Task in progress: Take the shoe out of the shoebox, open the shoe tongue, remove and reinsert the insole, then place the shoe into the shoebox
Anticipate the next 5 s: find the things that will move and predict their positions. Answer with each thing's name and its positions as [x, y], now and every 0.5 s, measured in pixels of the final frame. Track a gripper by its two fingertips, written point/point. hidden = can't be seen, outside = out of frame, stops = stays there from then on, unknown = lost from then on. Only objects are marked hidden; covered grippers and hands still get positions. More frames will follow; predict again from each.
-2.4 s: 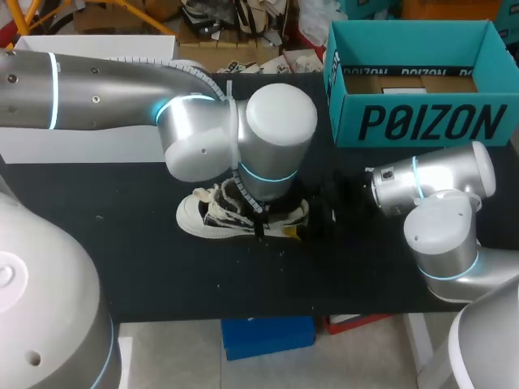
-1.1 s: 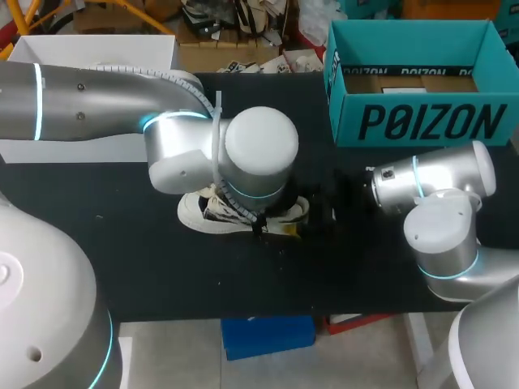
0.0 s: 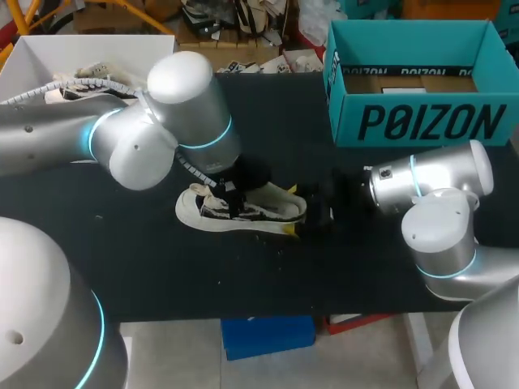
blue and white insole: [245, 211] [245, 211] [245, 210] [245, 208] [245, 207] [246, 208] [251, 208] [256, 208] stops
robot's left gripper: [245, 213]/[245, 214] [246, 213]/[246, 214] [246, 209]/[246, 210] [246, 204]/[246, 204] [245, 208]/[245, 208] [251, 209]/[251, 210] [257, 211]/[257, 211] [264, 210]/[264, 213] [267, 209]/[265, 223] [285, 208]/[283, 223] [293, 208]/[293, 212]

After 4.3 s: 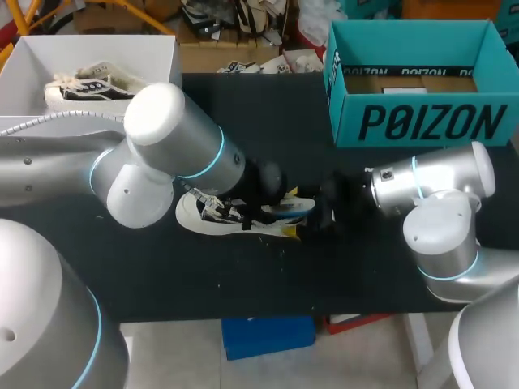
blue and white insole: [259, 208] [259, 206] [255, 205] [252, 201] [250, 179] [241, 165] [242, 159] [250, 123] [271, 92] [273, 75] [273, 71]
robot's left gripper: [277, 208]/[276, 223] [292, 207]/[291, 217] [290, 213]/[289, 216] [279, 208]/[278, 212] [281, 168]/[280, 172] [269, 156]/[268, 160] [269, 146]/[268, 149] [265, 83]/[265, 84] [278, 50]/[277, 51] [277, 25]/[277, 26] [278, 25]/[278, 27]

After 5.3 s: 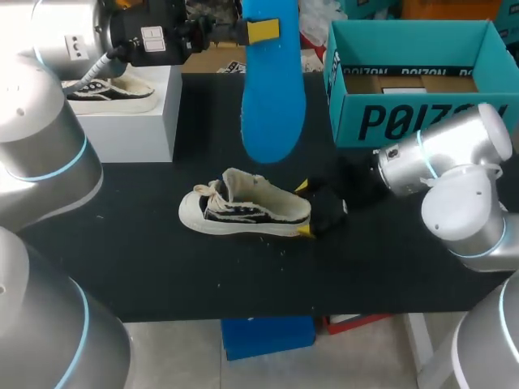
robot's right gripper: [296, 231]/[296, 198] [292, 222]/[290, 192] [284, 227]/[285, 196] [281, 226]/[282, 194] [278, 226]/[280, 194] [274, 221]/[274, 188] [280, 221]/[282, 187] [283, 224]/[286, 191] [288, 229]/[291, 197] [291, 231]/[294, 198] [297, 210]/[297, 177]

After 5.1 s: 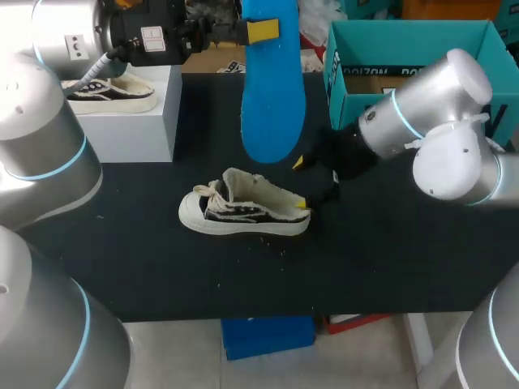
black and white canvas sneaker: [243, 207] [243, 207] [243, 207] [243, 207] [244, 205] [257, 194] [273, 178] [271, 172] [263, 170] [268, 178] [270, 183]
robot's right gripper: [295, 207]/[294, 174] [277, 201]/[275, 170] [264, 202]/[262, 172] [259, 204]/[258, 180] [257, 193]/[257, 191] [264, 183]/[264, 183] [281, 162]/[282, 162] [287, 157]/[288, 157] [276, 164]/[277, 163] [277, 179]/[277, 179] [283, 191]/[285, 190]

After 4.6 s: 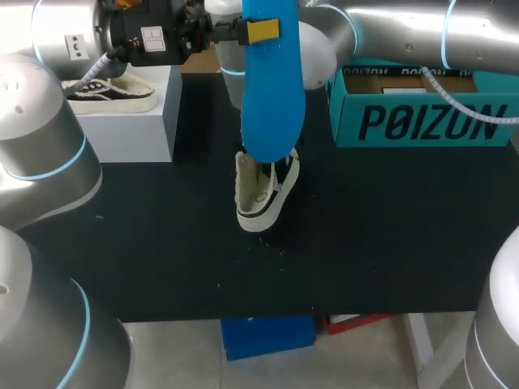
blue and white insole: [273, 71] [273, 71] [273, 71] [273, 71] [273, 71] [273, 71] [273, 71] [273, 81] [276, 93] [275, 115] [256, 184]
robot's left gripper: [278, 25]/[278, 27] [278, 25]/[278, 27] [278, 25]/[278, 27] [278, 25]/[278, 27] [278, 25]/[278, 27] [278, 25]/[278, 27] [278, 25]/[278, 27] [284, 45]/[284, 49] [276, 72]/[277, 78] [283, 116]/[284, 122] [253, 205]/[254, 210]
robot's right gripper: [277, 181]/[278, 181] [281, 192]/[289, 192] [275, 156]/[312, 164] [293, 140]/[332, 154] [293, 135]/[328, 155] [294, 123]/[319, 149] [305, 119]/[315, 149] [312, 121]/[309, 151] stops

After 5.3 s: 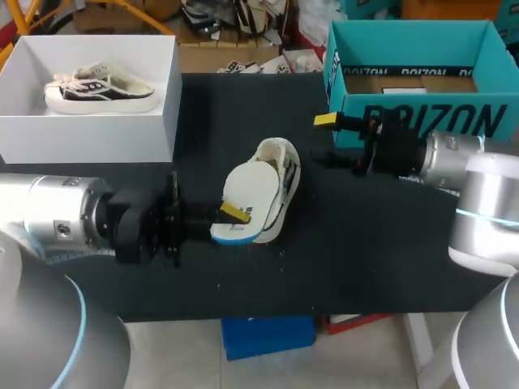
blue and white insole: [247, 203] [255, 216] [239, 228] [248, 219] [260, 196] [263, 169] [261, 165] stops
robot's left gripper: [247, 220]/[247, 225] [255, 245]/[255, 249] [239, 265]/[238, 268] [246, 259]/[246, 261] [266, 229]/[266, 232] [267, 196]/[267, 198] [264, 193]/[263, 195] stops
robot's right gripper: [314, 122]/[308, 151] [313, 122]/[308, 151] [313, 122]/[308, 151] [313, 123]/[308, 151] [313, 123]/[308, 151] [313, 122]/[308, 151] [313, 123]/[308, 151] [306, 125]/[307, 153] [281, 136]/[283, 165] [264, 136]/[266, 165] [263, 144]/[265, 156]

